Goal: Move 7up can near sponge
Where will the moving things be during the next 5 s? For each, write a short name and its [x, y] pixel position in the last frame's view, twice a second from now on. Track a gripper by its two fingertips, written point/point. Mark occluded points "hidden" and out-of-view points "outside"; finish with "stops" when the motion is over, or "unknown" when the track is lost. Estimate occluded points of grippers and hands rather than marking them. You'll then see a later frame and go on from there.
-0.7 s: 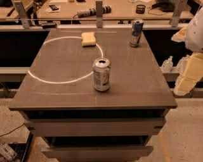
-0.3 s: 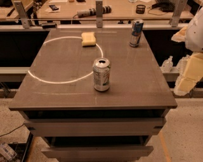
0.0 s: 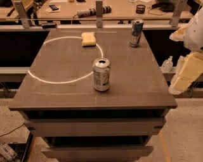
silver 7up can: [101, 75] [101, 75] [101, 75] [101, 75] [101, 75] [101, 75] [101, 75] [101, 74] [101, 74] [105, 59] [106, 45]
robot gripper: [172, 92]/[171, 37] [149, 86]/[156, 36] [130, 84]/[142, 38] [113, 84]/[127, 41] [97, 84]/[113, 44] [92, 86]/[108, 47] [91, 86]/[105, 51] [92, 83]/[101, 55] [94, 79]/[98, 62] [96, 63]/[101, 48] [98, 46]/[103, 33]

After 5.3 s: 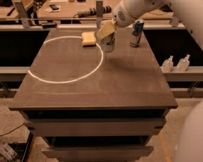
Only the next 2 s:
silver 7up can: [108, 36] [106, 32] [101, 31] [98, 35] [95, 39]
robot gripper: [98, 36]/[103, 25] [97, 32]/[102, 22] [93, 31]/[98, 22] [90, 35]/[95, 26] [86, 39]/[91, 30]

